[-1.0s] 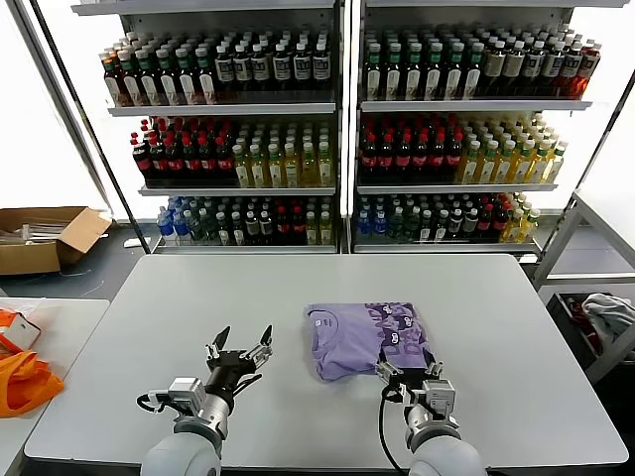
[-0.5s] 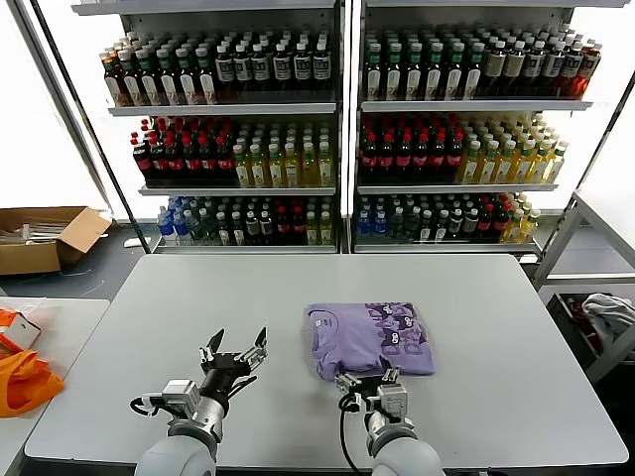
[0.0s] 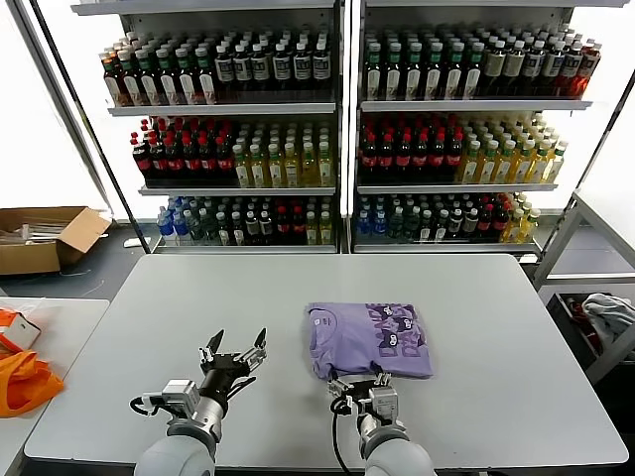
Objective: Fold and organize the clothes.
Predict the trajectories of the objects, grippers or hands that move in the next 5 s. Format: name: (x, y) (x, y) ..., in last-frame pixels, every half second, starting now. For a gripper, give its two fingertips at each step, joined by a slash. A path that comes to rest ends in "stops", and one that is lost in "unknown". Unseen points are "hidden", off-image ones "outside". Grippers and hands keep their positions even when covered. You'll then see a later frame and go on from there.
robot's left gripper: (224, 331)/(263, 329) (224, 334)/(263, 333) (218, 336)/(257, 334) (215, 335)/(254, 332) (217, 335)/(256, 332) (214, 329)/(253, 327) (205, 315)/(247, 313) (198, 319)/(240, 317) (192, 326)/(235, 324) stops
robot's right gripper: (373, 363)/(334, 368) (384, 325)/(345, 329) (370, 308)/(334, 312) (361, 323)/(327, 329) (364, 314)/(328, 318) (417, 306)/(378, 308) (509, 320)/(465, 317) (533, 319)/(486, 316) (534, 317)/(487, 315) (532, 323)/(485, 320) (535, 326)/(487, 323)

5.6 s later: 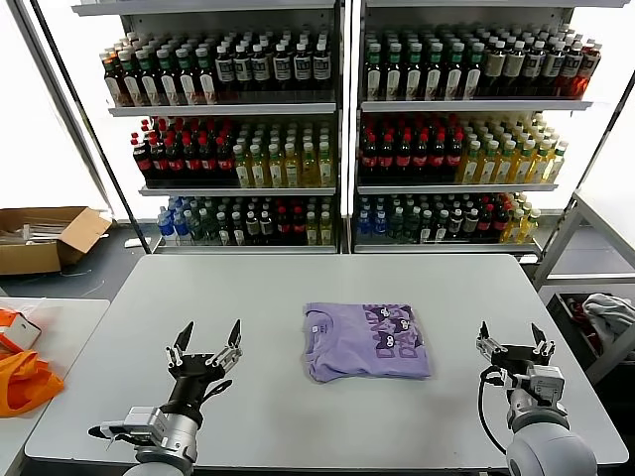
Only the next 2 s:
robot's right gripper: (534, 326)/(486, 323) (532, 328)/(484, 325) (522, 332)/(475, 329) (518, 332)/(471, 331) (513, 330)/(466, 329)

